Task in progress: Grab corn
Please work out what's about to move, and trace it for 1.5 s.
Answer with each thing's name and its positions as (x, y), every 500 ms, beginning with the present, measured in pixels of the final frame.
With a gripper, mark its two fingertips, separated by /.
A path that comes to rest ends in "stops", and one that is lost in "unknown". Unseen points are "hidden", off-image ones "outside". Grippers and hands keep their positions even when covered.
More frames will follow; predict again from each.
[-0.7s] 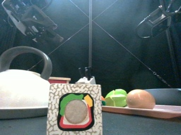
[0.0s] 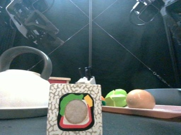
left gripper: (63, 43)/(58, 31) (62, 45)/(58, 33) (62, 46)/(57, 34) (62, 47)/(57, 35)

